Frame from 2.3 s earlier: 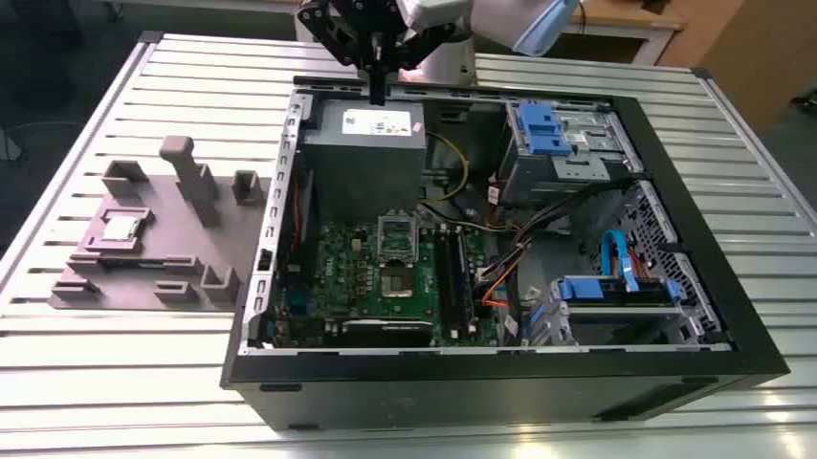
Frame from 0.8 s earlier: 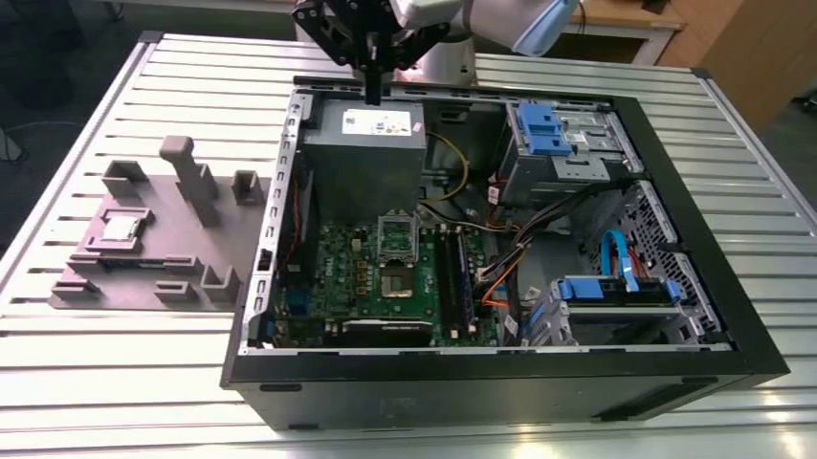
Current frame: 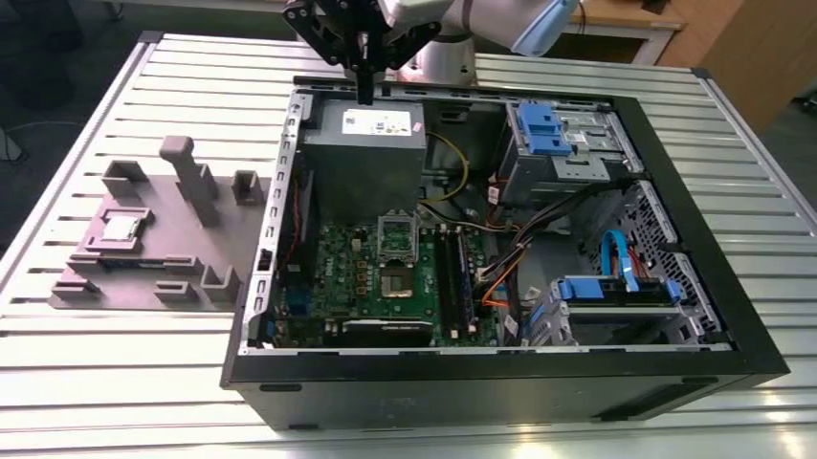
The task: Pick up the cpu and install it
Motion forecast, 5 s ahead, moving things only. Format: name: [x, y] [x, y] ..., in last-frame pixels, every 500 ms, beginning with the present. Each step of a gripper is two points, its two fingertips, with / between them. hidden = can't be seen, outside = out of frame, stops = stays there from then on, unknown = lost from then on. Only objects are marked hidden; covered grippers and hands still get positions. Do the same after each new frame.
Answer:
gripper: [368, 102]/[368, 102] [366, 102]/[366, 102] [365, 102]/[365, 102] [357, 102]/[357, 102] [352, 102]/[352, 102] [351, 102]/[351, 102] stops

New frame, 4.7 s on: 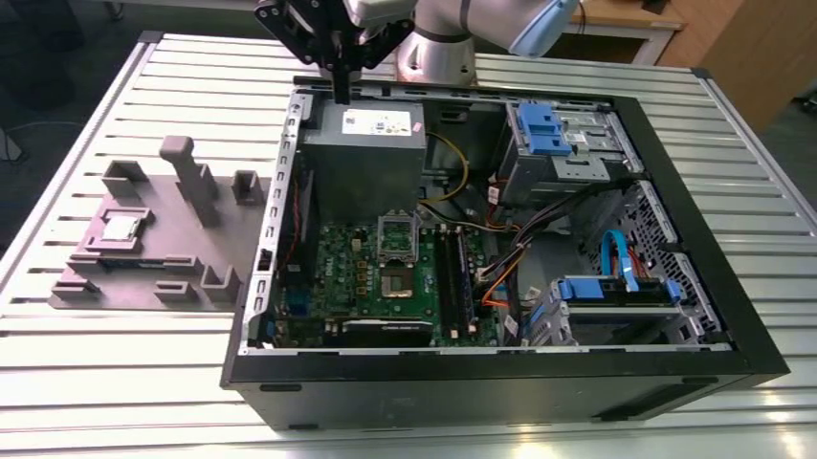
gripper: [346, 102]/[345, 102] [344, 102]/[344, 102] [343, 102]/[343, 102] [342, 101]/[342, 101] [342, 101]/[342, 101] [340, 101]/[339, 101] [334, 101]/[334, 101] [327, 101]/[327, 101] [322, 101]/[321, 101] [316, 101]/[316, 101] [312, 102]/[311, 102]

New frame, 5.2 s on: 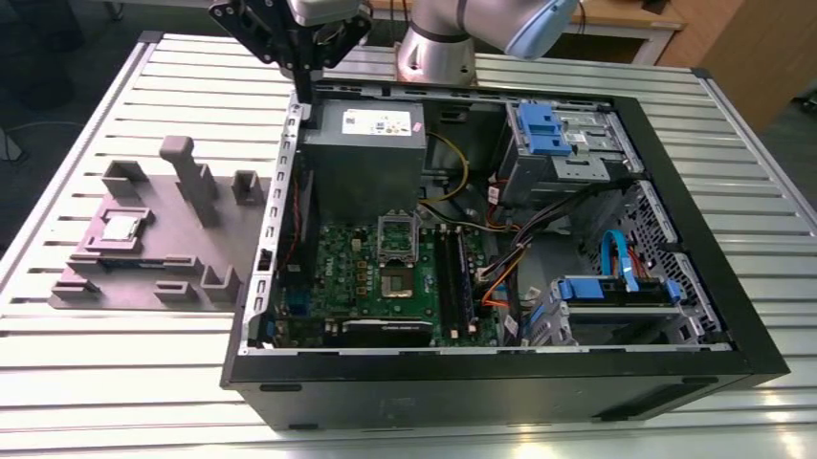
gripper: [310, 102]/[310, 102] [306, 102]/[306, 102] [302, 102]/[302, 102] [298, 102]/[298, 102] [294, 103]/[294, 103] [290, 103]/[290, 103] [287, 104]/[286, 104] [282, 104]/[282, 104] stops

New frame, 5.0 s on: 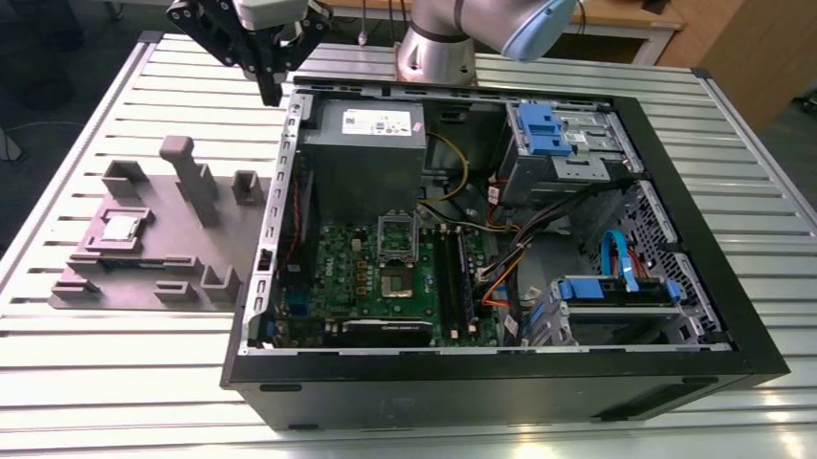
gripper: [276, 105]/[276, 105] [276, 105]/[276, 105] [269, 104]/[269, 104] [260, 104]/[260, 104] [253, 104]/[253, 104] [248, 104]/[248, 104] [245, 104]/[244, 104] stops

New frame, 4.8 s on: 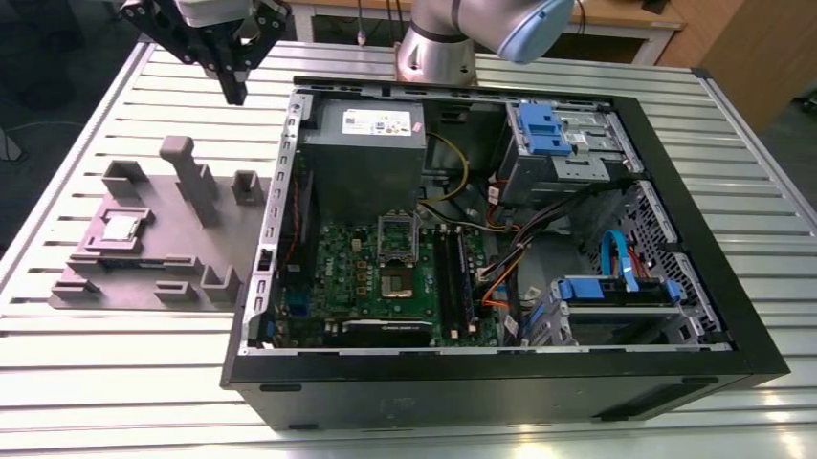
gripper: [240, 104]/[240, 104] [235, 104]/[235, 104] [231, 104]/[231, 104] [228, 104]/[227, 104] [224, 104]/[224, 104] [221, 104]/[221, 104] [217, 104]/[217, 104] [213, 104]/[213, 104] [211, 104]/[211, 104] [207, 104]/[207, 104] [203, 104]/[203, 104]

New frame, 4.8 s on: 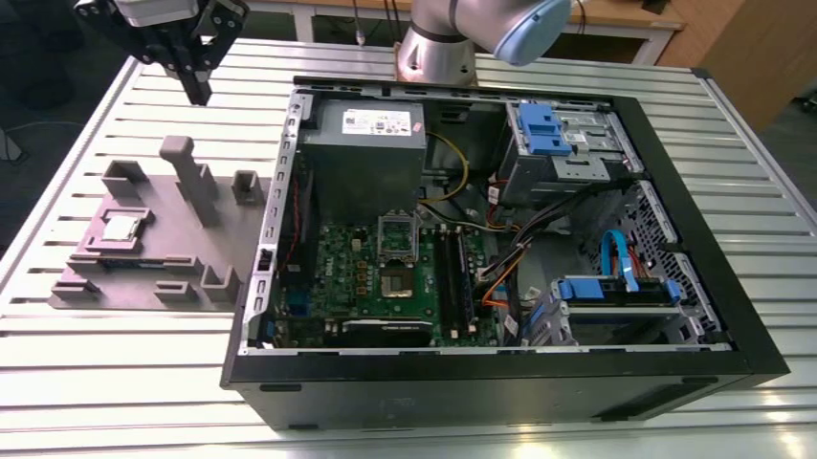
gripper: [204, 104]/[204, 104] [203, 104]/[203, 104] [203, 104]/[203, 104] [199, 104]/[198, 104] [186, 104]/[186, 104] [175, 103]/[175, 103] [167, 103]/[167, 103] [160, 103]/[160, 103] [154, 103]/[154, 103] [147, 103]/[147, 103] [142, 103]/[142, 103]

